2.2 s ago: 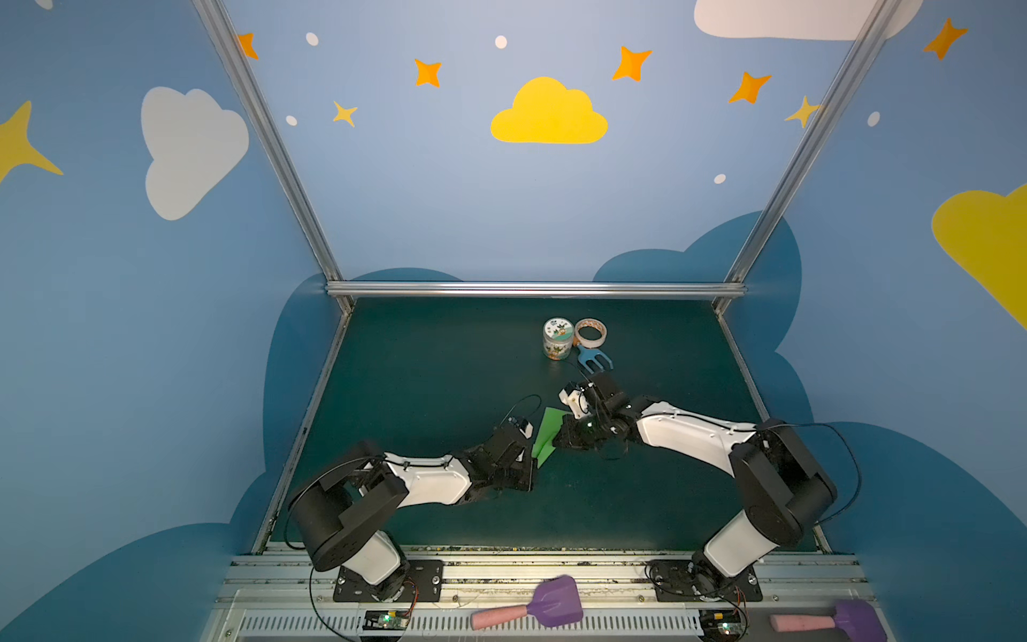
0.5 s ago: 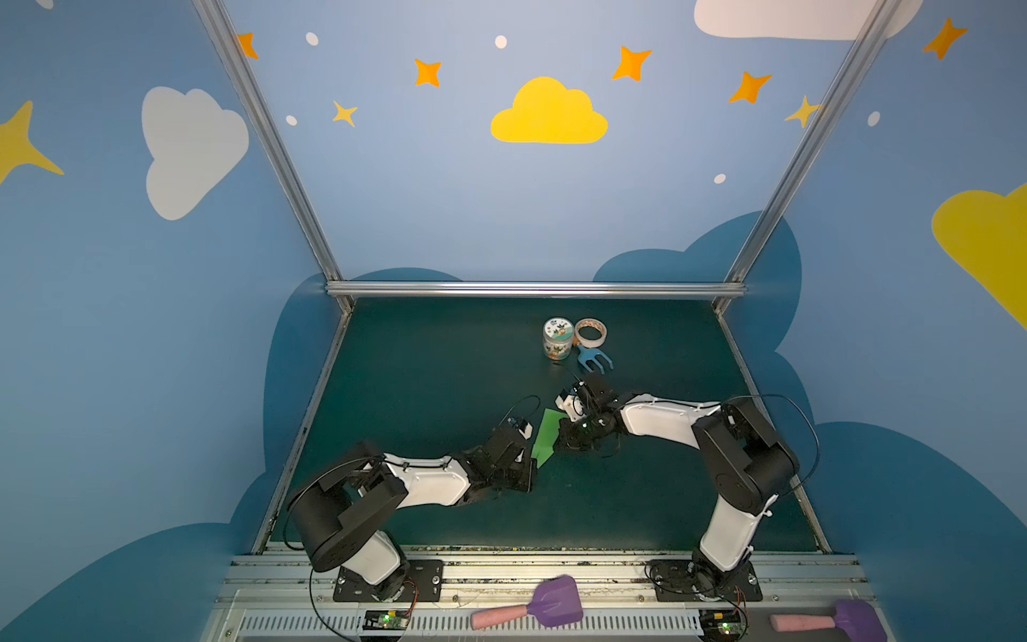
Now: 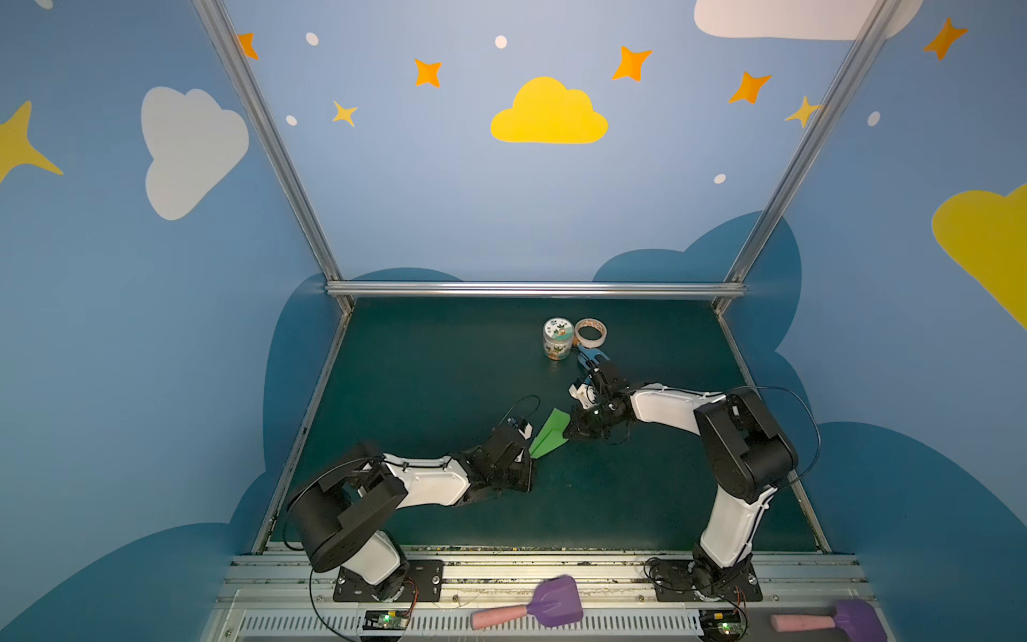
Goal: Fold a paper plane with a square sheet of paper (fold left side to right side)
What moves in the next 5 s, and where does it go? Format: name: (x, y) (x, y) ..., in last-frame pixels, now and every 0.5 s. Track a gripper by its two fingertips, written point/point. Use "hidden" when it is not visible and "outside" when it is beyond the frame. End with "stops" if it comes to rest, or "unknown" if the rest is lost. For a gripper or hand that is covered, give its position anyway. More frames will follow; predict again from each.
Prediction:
left gripper: (528, 462)/(528, 462) (549, 440)/(549, 440) (544, 441)/(544, 441) (533, 451)/(533, 451) (533, 450)/(533, 450) (536, 443)/(536, 443) (538, 433)/(538, 433) (534, 432)/(534, 432) (532, 424)/(532, 424) (529, 429)/(529, 429) (533, 454)/(533, 454)
right gripper: (566, 433)/(566, 433) (566, 433)/(566, 433) (566, 433)/(566, 433) (573, 432)/(573, 432) (595, 426)/(595, 426) (598, 425)/(598, 425) (584, 429)/(584, 429) (562, 432)/(562, 432) (560, 431)/(560, 431) (563, 431)/(563, 431) (577, 433)/(577, 433)

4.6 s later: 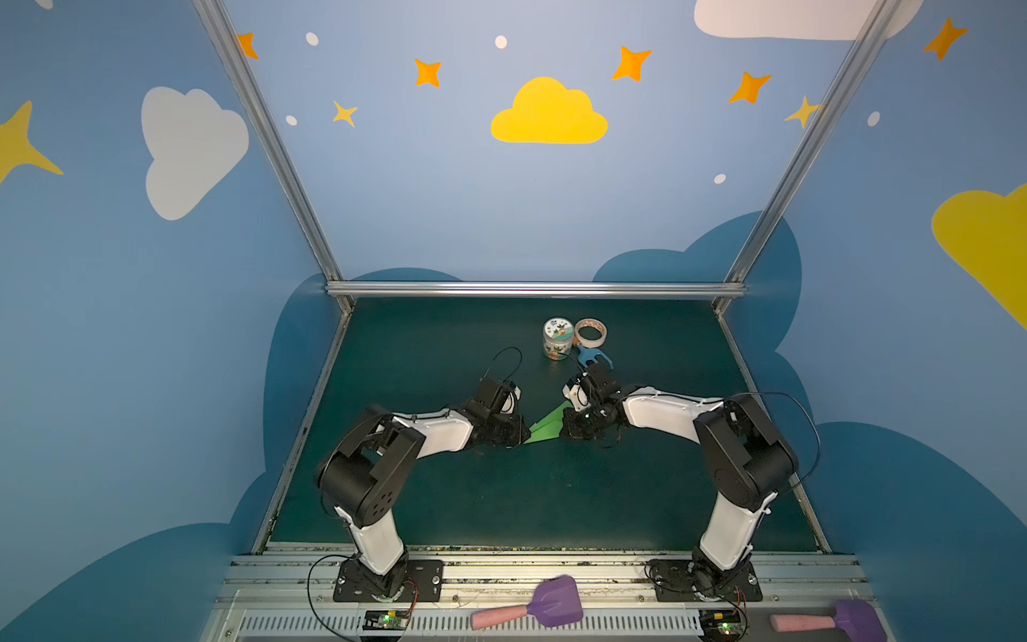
green folded paper: (554, 425) (547, 440) stops
left gripper: (528, 432)/(528, 432) (534, 459)/(534, 459) (531, 462)/(531, 462) (528, 464)/(528, 464) (526, 465)/(526, 465) (524, 466)/(524, 466) (521, 471)/(521, 471) (513, 475)/(513, 475) (515, 463)/(515, 463) stops
right gripper: (563, 432)/(563, 432) (581, 433)/(581, 433) (564, 442)/(564, 442) (547, 451)/(547, 451) stops

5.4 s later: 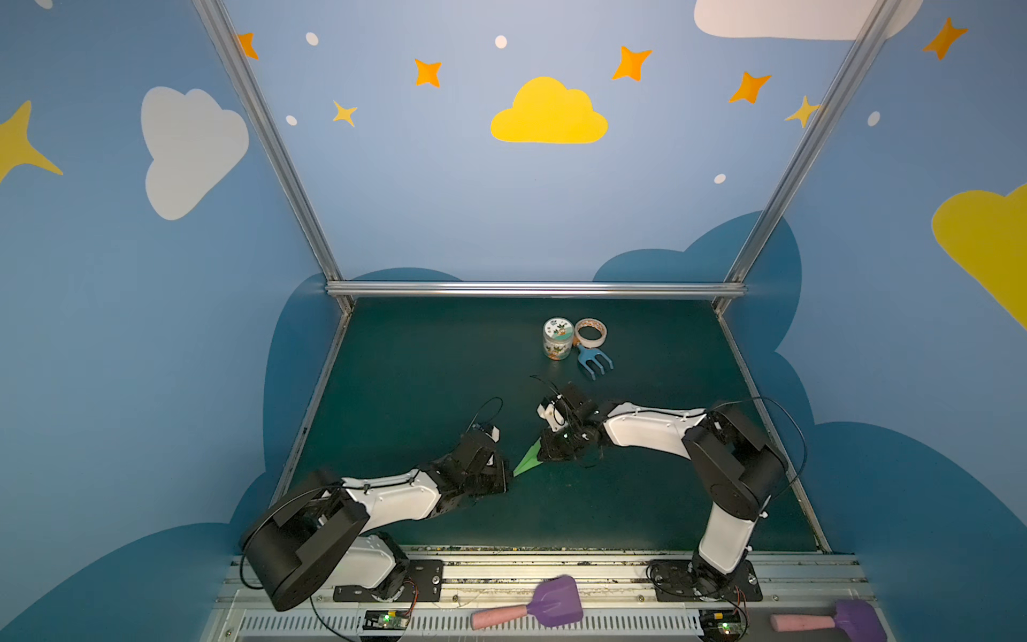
left gripper: (510, 473)/(510, 473) (516, 439)/(511, 447) (528, 424)/(523, 435) (550, 431)/(546, 437) (552, 427)/(549, 432) (534, 429)/(541, 434) (519, 444)/(538, 449) (521, 450)/(541, 454) (528, 447)/(549, 450) (534, 444)/(557, 447) (523, 414)/(545, 415)
right gripper: (541, 454)/(541, 454) (561, 446)/(561, 446) (572, 445)/(572, 445) (574, 451)/(574, 451) (575, 454)/(575, 454) (577, 454)/(577, 454) (580, 456)/(580, 456) (582, 459)/(582, 459) (584, 458)/(584, 458) (586, 458)/(586, 458) (605, 441)/(608, 434)

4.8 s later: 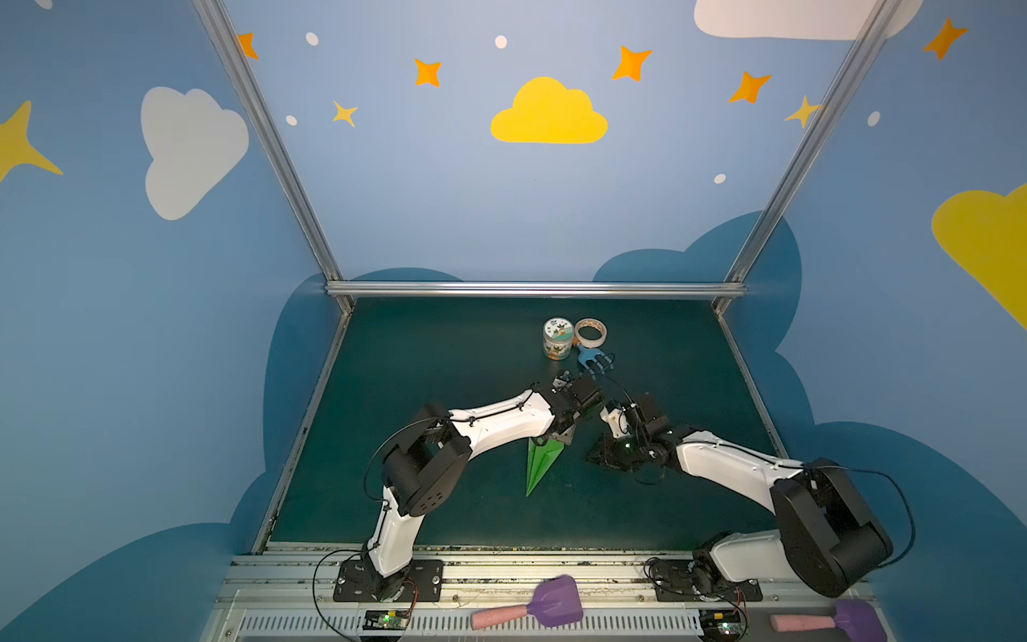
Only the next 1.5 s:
left gripper: (538, 443)/(562, 445) (507, 382)/(526, 382) (367, 435)/(420, 437) (372, 408)/(430, 406)
right gripper: (587, 457)/(587, 457) (626, 422)/(631, 408) (671, 427)/(730, 430) (658, 404)/(714, 406)

